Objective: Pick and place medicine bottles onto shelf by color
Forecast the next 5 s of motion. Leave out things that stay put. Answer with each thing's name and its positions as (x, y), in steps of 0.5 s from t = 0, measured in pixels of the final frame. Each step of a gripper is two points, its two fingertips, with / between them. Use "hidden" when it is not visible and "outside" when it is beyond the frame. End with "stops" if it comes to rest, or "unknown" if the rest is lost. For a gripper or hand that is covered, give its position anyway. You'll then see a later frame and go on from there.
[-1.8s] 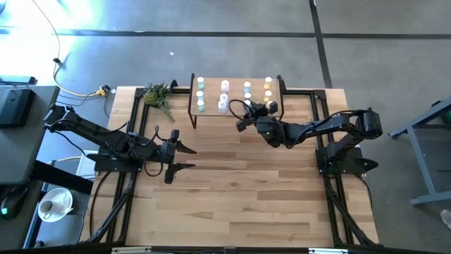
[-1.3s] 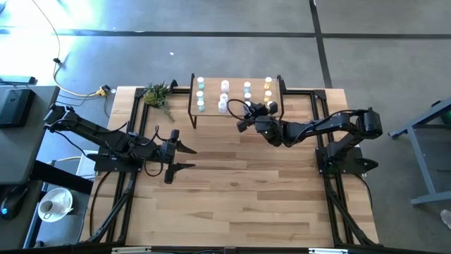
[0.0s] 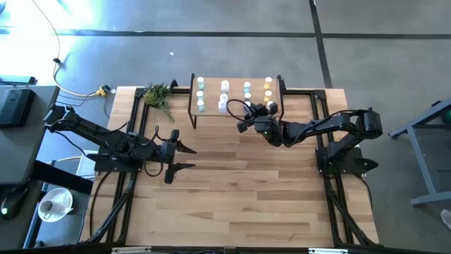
robot's left gripper: (197, 154)/(196, 165) (197, 154)/(196, 165) (197, 154)/(196, 165) (197, 154)/(196, 165) (197, 154)/(196, 165) (180, 151)/(176, 162) (176, 157)/(172, 167) stops
robot's right gripper: (243, 107)/(249, 104) (242, 107)/(250, 102) (239, 105)/(249, 100) (233, 118)/(242, 110) (246, 131)/(253, 121) (261, 130)/(269, 121) (268, 128)/(276, 121) (279, 133)/(288, 126) (266, 155)/(271, 145) (271, 163)/(269, 150) (284, 159)/(282, 148)

